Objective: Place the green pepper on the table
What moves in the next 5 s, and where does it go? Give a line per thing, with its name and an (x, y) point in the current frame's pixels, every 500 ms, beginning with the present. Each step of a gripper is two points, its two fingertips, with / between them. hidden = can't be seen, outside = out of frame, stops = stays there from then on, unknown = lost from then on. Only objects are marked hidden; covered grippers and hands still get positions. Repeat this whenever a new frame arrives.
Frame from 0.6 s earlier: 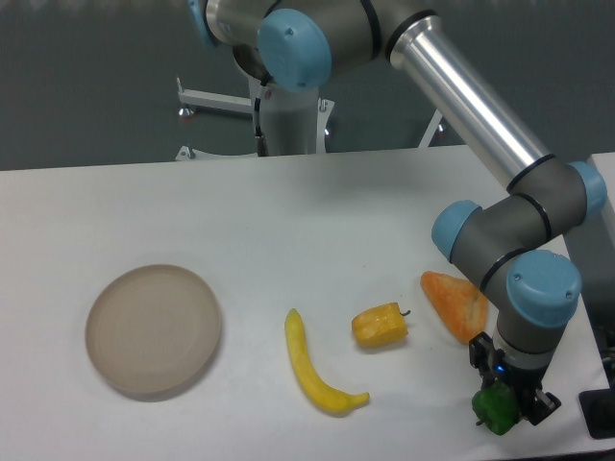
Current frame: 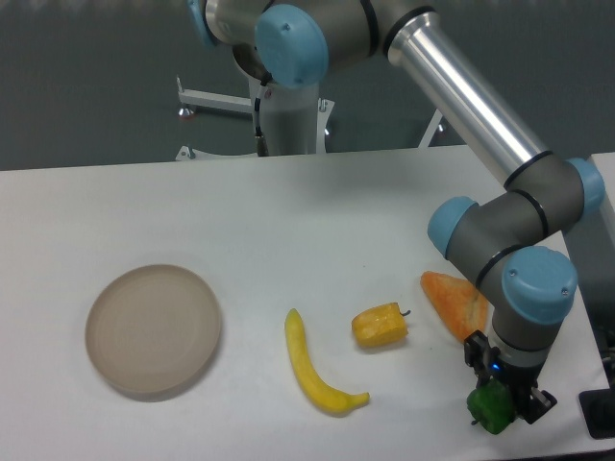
green bell pepper: (492, 407) (450, 377) (408, 348) (371, 284) (368, 245) (355, 233) (347, 232) (344, 233) stops
gripper: (513, 414)/(494, 395) (476, 395)/(457, 377) (422, 351)/(404, 332) (381, 288)/(367, 270) (381, 249)/(371, 232) (367, 238)/(358, 221) (356, 238)/(347, 221) (351, 238)/(342, 221) stops

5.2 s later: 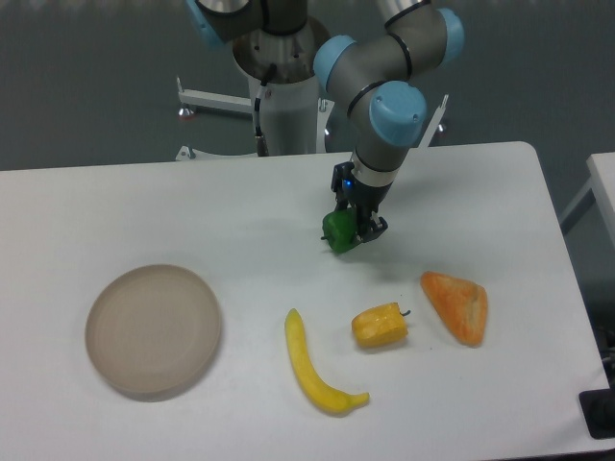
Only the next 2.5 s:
gripper: (351, 236)/(342, 219) (345, 239)/(336, 222) (351, 245)/(333, 213) (368, 249)/(343, 210) (404, 259)/(369, 224) (409, 287)/(368, 255)

